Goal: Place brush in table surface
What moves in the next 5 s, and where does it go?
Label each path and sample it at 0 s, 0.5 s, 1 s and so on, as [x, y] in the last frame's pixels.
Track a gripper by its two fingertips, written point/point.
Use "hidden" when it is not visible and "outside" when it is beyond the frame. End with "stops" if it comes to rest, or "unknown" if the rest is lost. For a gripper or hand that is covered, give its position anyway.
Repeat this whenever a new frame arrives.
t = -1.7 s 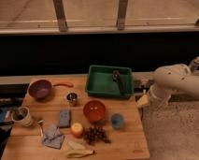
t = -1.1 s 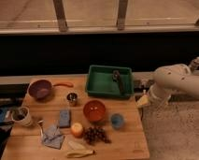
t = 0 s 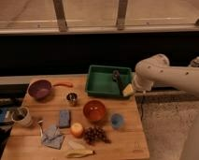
black-handled metal scoop: [119, 82] [119, 82] [119, 82] [119, 82] [119, 82] [119, 82] [118, 82] [116, 82] [114, 81] [107, 79] [96, 78]
robot's right gripper: [125, 95]/[145, 89] [109, 87]/[127, 79] [109, 87]/[127, 79] [105, 85]/[120, 77] [107, 84]/[121, 76] [109, 86]/[122, 78] [110, 84]/[118, 80] [113, 82]/[114, 81] [113, 78]/[114, 78] [109, 76]/[110, 76] [90, 77]/[91, 76]

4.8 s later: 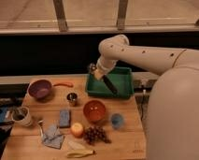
black-handled metal scoop: [102, 78] [87, 78] [86, 78] [77, 87] [67, 96] [63, 99] [62, 102] [62, 103] [62, 105] [63, 106] [64, 106]
robot's right gripper: [99, 77]/[100, 76] [84, 78]/[85, 77] [84, 79]/[84, 78] [66, 88]/[67, 87] [62, 97]/[62, 96] [59, 100]/[59, 99] [58, 103]/[58, 102] [58, 105]/[59, 104] [56, 111]/[61, 103] [56, 111]/[63, 100] [56, 108]/[63, 96]

